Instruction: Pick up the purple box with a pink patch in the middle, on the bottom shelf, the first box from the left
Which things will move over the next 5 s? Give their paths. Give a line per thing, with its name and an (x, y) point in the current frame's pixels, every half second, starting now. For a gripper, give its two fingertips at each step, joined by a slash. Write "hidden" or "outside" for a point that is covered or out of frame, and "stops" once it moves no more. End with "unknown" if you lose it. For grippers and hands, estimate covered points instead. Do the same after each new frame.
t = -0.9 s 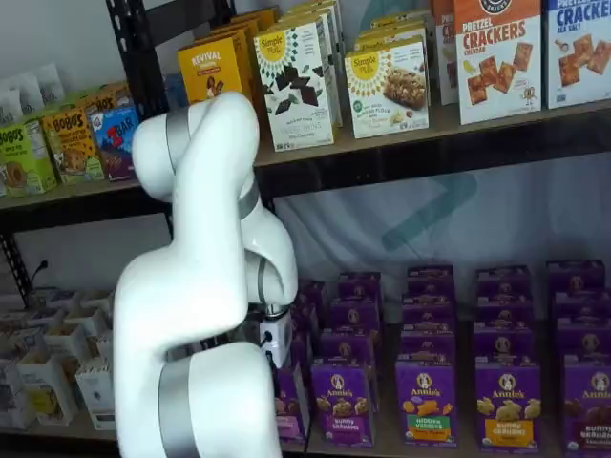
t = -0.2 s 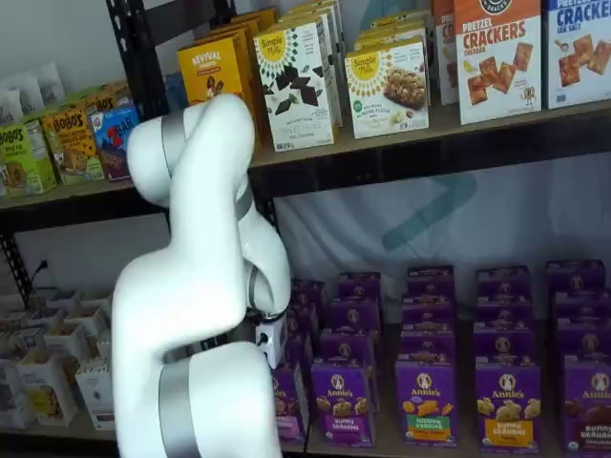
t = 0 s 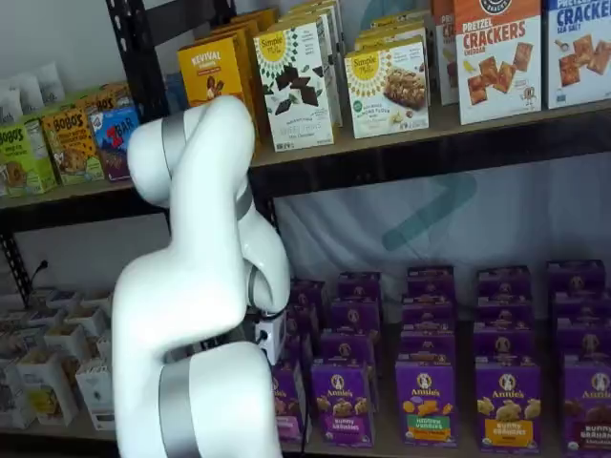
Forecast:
gripper: (268, 387)/(279, 356) (270, 382)/(281, 353) (275, 384)/(286, 356) (276, 394)/(286, 366) (277, 401)/(287, 373) (279, 401)/(287, 379) (280, 400)/(287, 379) (280, 400)/(287, 380) (281, 399)/(286, 383) stops

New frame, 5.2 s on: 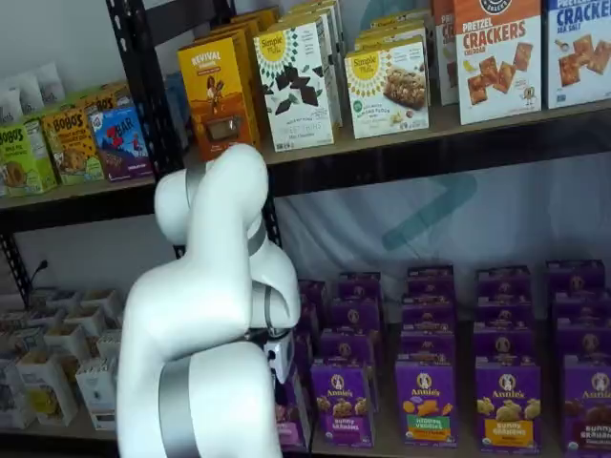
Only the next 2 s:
purple box with pink patch: (278, 408) (275, 407) (272, 405) (269, 403) (266, 401)
gripper: (282, 398)/(286, 386) (279, 397)/(283, 386) (277, 395)/(281, 383) (273, 392)/(277, 380) (270, 387)/(275, 375)

